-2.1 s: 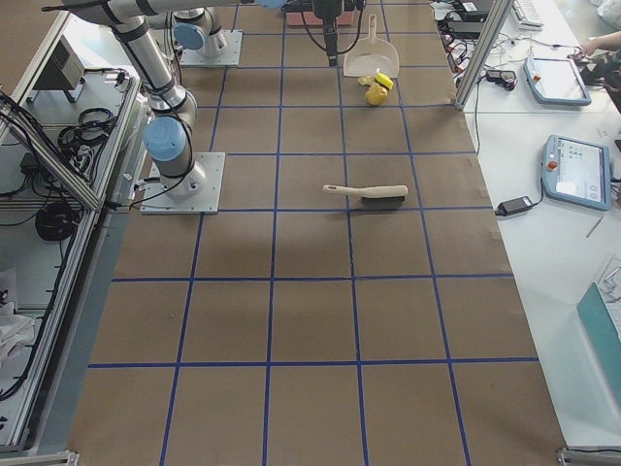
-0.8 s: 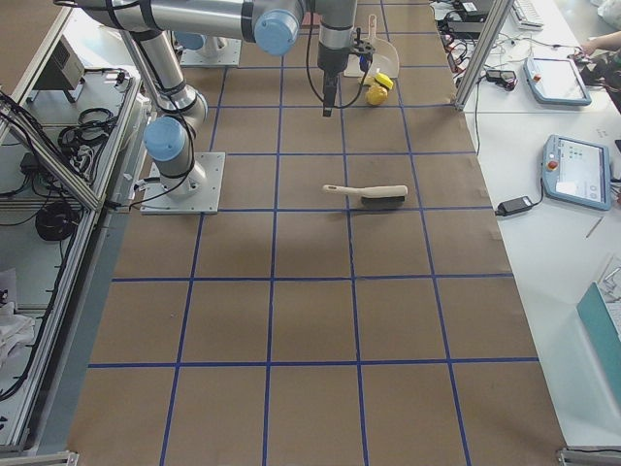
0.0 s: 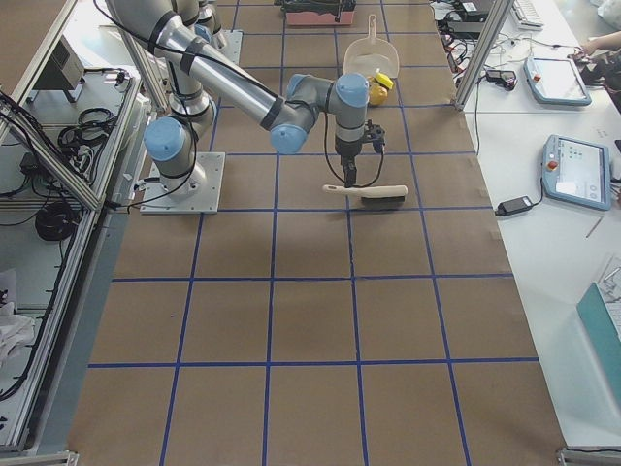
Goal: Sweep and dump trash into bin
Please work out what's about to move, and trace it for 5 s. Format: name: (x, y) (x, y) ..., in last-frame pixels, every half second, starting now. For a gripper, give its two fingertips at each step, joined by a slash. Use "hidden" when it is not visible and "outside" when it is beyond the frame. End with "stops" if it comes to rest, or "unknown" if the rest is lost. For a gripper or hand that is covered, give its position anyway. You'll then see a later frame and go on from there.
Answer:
cream hand brush with dark bristles: (371, 193) (371, 193) (371, 193) (371, 193) (371, 193) (371, 193) (372, 190) (375, 176) (377, 152) (370, 120) (365, 101)
robot's left gripper: (347, 9)/(338, 22) (362, 16)/(345, 25) (369, 21)/(349, 23) (375, 21)/(355, 21) (380, 25)/(360, 26) (378, 29)/(359, 30) (377, 30)/(358, 31) (376, 31)/(359, 32) (372, 32)/(364, 33) stops
robot's right gripper: (344, 165)/(348, 187) (341, 177)/(346, 199) (337, 180)/(343, 200) (334, 183)/(339, 200) (335, 187)/(339, 199) (336, 188)/(340, 199) (338, 190)/(340, 197) (342, 181)/(343, 188) (344, 146)/(344, 152) (338, 109)/(337, 114) (337, 92)/(336, 97)

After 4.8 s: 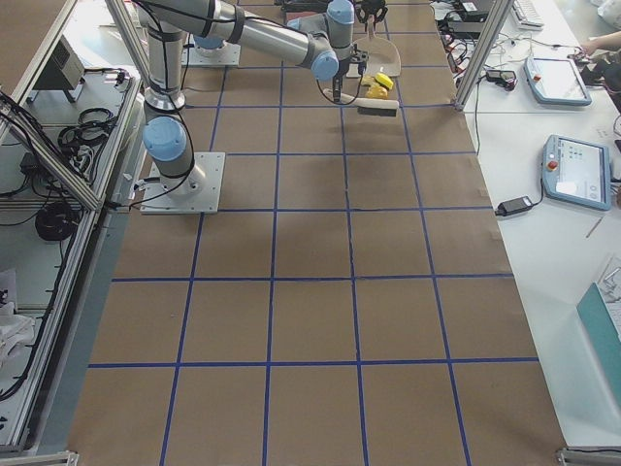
cream hand brush with dark bristles: (366, 103) (364, 99) (362, 96) (361, 91) (361, 85) (360, 80) (357, 74) (361, 70) (365, 67) (382, 86) (409, 123)
yellow sponge: (384, 80) (384, 78) (384, 77) (385, 75) (387, 71) (388, 67) (389, 64) (387, 62) (385, 59) hidden hidden
round yellow-orange potato: (376, 95) (377, 93) (378, 91) (379, 87) (381, 82) (383, 75) (383, 70) (381, 67) (379, 64) hidden hidden
small pale yellow food scrap: (367, 81) (367, 80) (367, 79) (367, 77) (368, 73) (368, 69) (368, 66) (365, 64) (363, 62) hidden hidden
robot's right gripper: (337, 97)/(336, 102) (335, 90)/(335, 94) (334, 89)/(333, 93) (336, 84)/(334, 89) (337, 78)/(336, 83) (335, 69)/(333, 74) (331, 66)/(330, 71) (329, 60)/(328, 64) (331, 56)/(330, 61) (356, 71)/(355, 76) (376, 112)/(376, 117)

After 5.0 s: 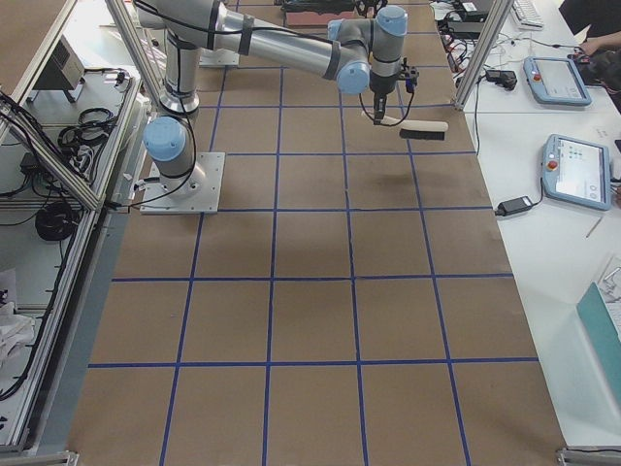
cream hand brush with dark bristles: (411, 126) (396, 158) (385, 181) (381, 185) (377, 189) (376, 191) (375, 193) stops
beige dustpan: (370, 46) (366, 24) (363, 9) hidden hidden hidden hidden hidden hidden hidden hidden
robot's left gripper: (373, 25)/(366, 25) (369, 10)/(362, 10) outside outside outside outside outside outside outside stops
robot's right gripper: (377, 117)/(377, 122) (364, 162)/(364, 168) (350, 172)/(351, 179) (348, 178)/(349, 184) (344, 182)/(345, 189) (342, 185)/(342, 192) (342, 188)/(343, 194) (342, 188)/(342, 195) (342, 180)/(343, 200) (345, 178)/(347, 200) (356, 165)/(358, 189)

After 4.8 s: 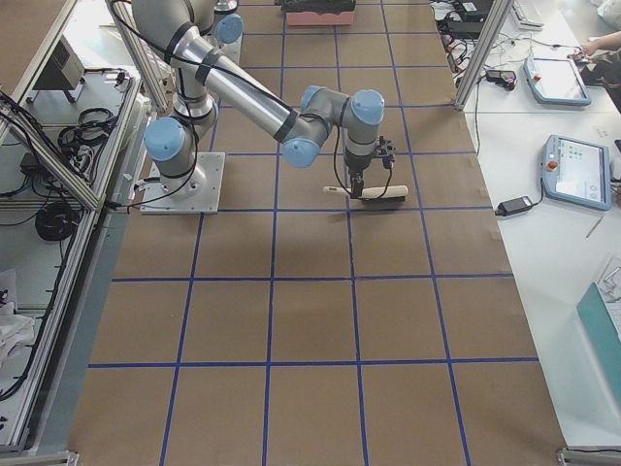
beige dustpan: hidden hidden hidden hidden (376, 27) (376, 38) (376, 49) (375, 55) stops
robot's left gripper: outside outside outside outside (372, 7)/(365, 8) (377, 28)/(370, 28) (378, 30)/(371, 30) (377, 31)/(370, 31) (376, 32)/(369, 32) (375, 34)/(368, 34) (381, 30)/(364, 30)
robot's right gripper: (352, 174)/(354, 197) (359, 151)/(360, 173) (353, 112)/(353, 134) (330, 76)/(330, 96) (331, 67)/(331, 87) (334, 69)/(334, 89) stops

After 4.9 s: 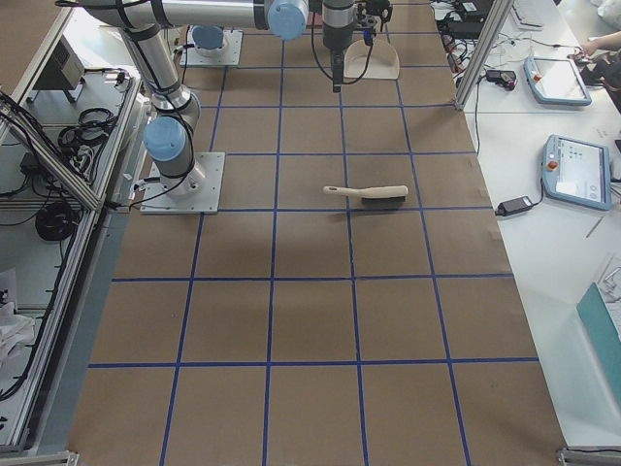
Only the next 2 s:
robot's left gripper: (380, 31)/(364, 31) (379, 16)/(363, 19) (366, 1)/(353, 8) outside outside

